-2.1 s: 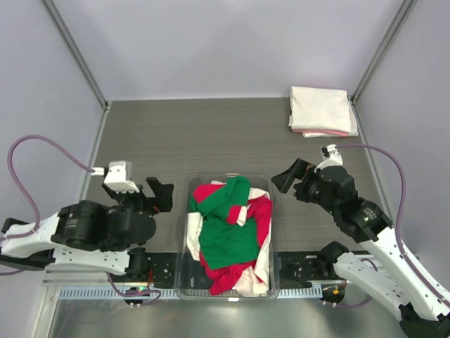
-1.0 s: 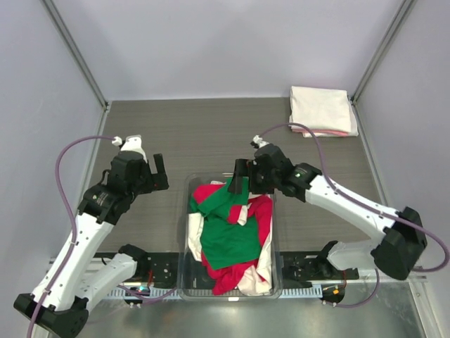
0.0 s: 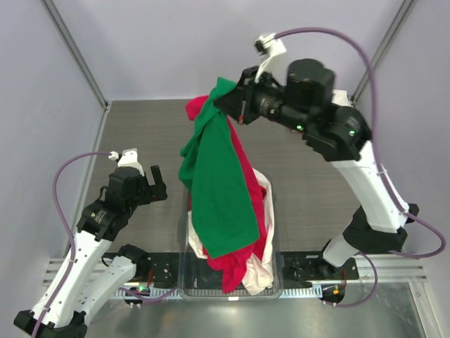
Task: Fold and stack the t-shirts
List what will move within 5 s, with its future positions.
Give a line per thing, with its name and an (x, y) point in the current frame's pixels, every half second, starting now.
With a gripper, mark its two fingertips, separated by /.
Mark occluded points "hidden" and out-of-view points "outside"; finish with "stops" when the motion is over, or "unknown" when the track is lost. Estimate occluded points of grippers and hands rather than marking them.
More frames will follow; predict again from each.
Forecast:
green t-shirt: (218, 177) (230, 165) (226, 202) (226, 211) (227, 211) (224, 207) (208, 184) (252, 176) (334, 181) (300, 190) (291, 193)
crimson t-shirt: (232, 199) (241, 180) (247, 207) (248, 215) (249, 215) (249, 215) (247, 213) (244, 212) (236, 208) (182, 184) (148, 184)
cream t-shirt with red print: (234, 233) (234, 233) (231, 231) (230, 224) (230, 224) (230, 224) (230, 224) (230, 224) (226, 221) (180, 194) (150, 196)
clear plastic bin: (230, 237) (230, 237) (230, 237) (230, 237) (230, 237) (230, 237) (230, 237) (230, 237) (227, 235) (187, 209) (160, 205)
robot's left gripper: (138, 189)/(164, 185) (138, 189)/(164, 185) (137, 189)/(164, 185) (137, 189)/(164, 185) (137, 189)/(164, 185) (137, 189)/(163, 185) (137, 189)/(163, 185) (156, 192)/(180, 189) (187, 203)/(189, 202) (116, 193)/(118, 191) (88, 206)/(105, 182)
robot's right gripper: (216, 101)/(216, 101) (256, 97)/(256, 97) (226, 161)/(226, 161) (222, 189)/(245, 185) (205, 235)/(226, 227) (209, 235)/(212, 234) (192, 184)/(192, 184) (337, 108)/(337, 108) (340, 124)/(340, 124) (312, 139)/(312, 139) (297, 147)/(297, 147)

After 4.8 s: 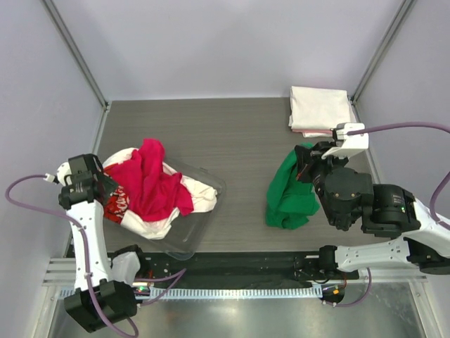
green t-shirt: (291, 193) (292, 194) (294, 197) (295, 197) (293, 197) (272, 172) (223, 126) (256, 187) (256, 187) (256, 189) (243, 174)
crimson t-shirt: (148, 184) (148, 184) (146, 185) (139, 187) (117, 192) (104, 193) stops
cream t-shirt with red print: (150, 196) (150, 196) (149, 196) (138, 196) (113, 203) (104, 204) stops
clear plastic bin: (160, 205) (160, 205) (157, 205) (145, 204) (118, 205) (110, 206) stops
robot's left gripper: (93, 214)/(109, 192) (150, 168)/(172, 156) (180, 166)/(201, 156) (179, 169)/(183, 164) (118, 176)/(120, 172) (106, 186)/(112, 161) (103, 169)/(115, 147) (125, 174)/(139, 156) (139, 179)/(156, 164) stops
robot's right gripper: (298, 146)/(298, 146) (296, 148)/(296, 148) (304, 154)/(305, 154) (304, 156)/(304, 156) (298, 157)/(298, 157) (262, 129)/(262, 129) (269, 110)/(270, 110) (270, 171)/(292, 178) (231, 225)/(247, 223) (238, 224)/(239, 224) (269, 160)/(270, 160)

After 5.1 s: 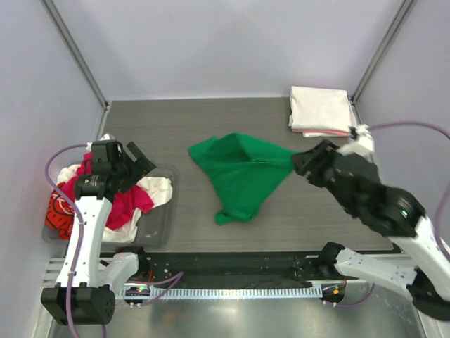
green t-shirt: (241, 172) (249, 191) (252, 198) stops
robot's left gripper: (137, 181)/(154, 166) (145, 181)/(162, 167) (158, 184)/(177, 174) (154, 193)/(175, 185) (155, 193)/(175, 185) (155, 194)/(175, 186) (159, 185)/(179, 178) (178, 144)/(196, 138) (203, 144)/(220, 143) (210, 145)/(226, 146) (217, 143)/(219, 143)
robot's right gripper: (287, 157)/(301, 163) (282, 185)/(308, 192) (288, 177)/(306, 185) (296, 173)/(310, 180) (298, 168)/(307, 172) (300, 168)/(310, 172) (300, 168)/(307, 171) (298, 171)/(299, 171) (294, 177)/(294, 177) (293, 177)/(293, 177) (293, 180)/(293, 180)

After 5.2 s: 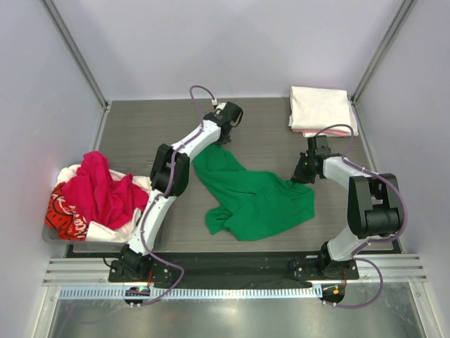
green t-shirt: (252, 198) (255, 185) (259, 171) (266, 168) (280, 188) (283, 193) stops
robot's left gripper: (218, 143)/(218, 143) (208, 130)/(208, 130) (165, 105)/(165, 105) (136, 107)/(136, 107) (184, 161)/(196, 159) (214, 185)/(223, 184) (223, 185)/(231, 185) (218, 187)/(232, 188) (224, 190)/(233, 191) (216, 187)/(231, 190) (223, 187)/(231, 188)
robot's right gripper: (293, 180)/(293, 180) (297, 150)/(297, 150) (317, 111)/(317, 111) (340, 111)/(340, 111) (324, 159)/(324, 159) (319, 170)/(319, 170) (317, 171)/(317, 171) (315, 171)/(315, 171) (313, 172)/(313, 172) stops

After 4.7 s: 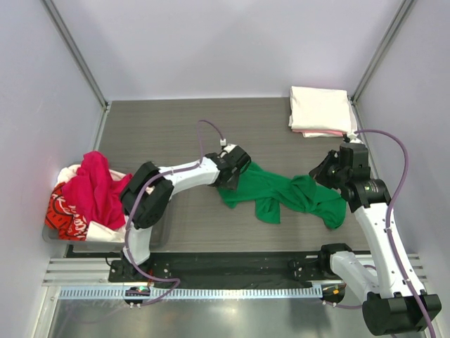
green t-shirt: (283, 193) (284, 194) (285, 196) (285, 196) (285, 196) (282, 195) (280, 194) (274, 193) (267, 189) (255, 188) (239, 195)
robot's left gripper: (217, 185)/(230, 187) (224, 188)/(232, 189) (217, 191)/(226, 193) (218, 194)/(227, 196) (224, 195)/(227, 195) (215, 191)/(222, 192) (219, 189)/(219, 189) (216, 175)/(216, 175) (203, 170)/(203, 170) (157, 131)/(157, 131) (121, 103)/(121, 103)
robot's right gripper: (312, 173)/(312, 173) (311, 175)/(311, 175) (311, 176)/(311, 176) (311, 176)/(311, 176) (310, 177)/(311, 177) (310, 177)/(310, 177) (310, 177)/(310, 177) (313, 171)/(313, 171) (322, 161)/(322, 161) (363, 146)/(363, 146) (438, 173)/(438, 173)

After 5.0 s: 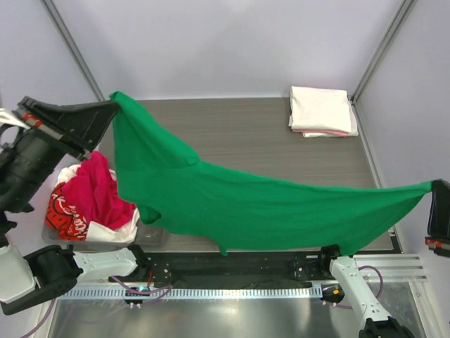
green t-shirt: (238, 196) (254, 197) (251, 186) stops
robot's left gripper: (124, 100)/(124, 100) (205, 86)/(205, 86) (194, 143)/(213, 140) (195, 167)/(212, 164) (188, 185)/(206, 183) (169, 189)/(189, 187) (167, 189)/(187, 188) (167, 189)/(186, 188) (183, 218)/(202, 220) (190, 251)/(208, 252) (204, 253)/(212, 253)
robot's right gripper: (438, 170)/(438, 170) (338, 136)/(338, 136) (319, 136)/(342, 148) (296, 164)/(316, 175) (302, 154)/(312, 158) (304, 152)/(309, 154) (308, 152)/(308, 152) (323, 117)/(342, 124) (317, 149)/(337, 160) (308, 181)/(326, 194) (308, 184)/(326, 198)

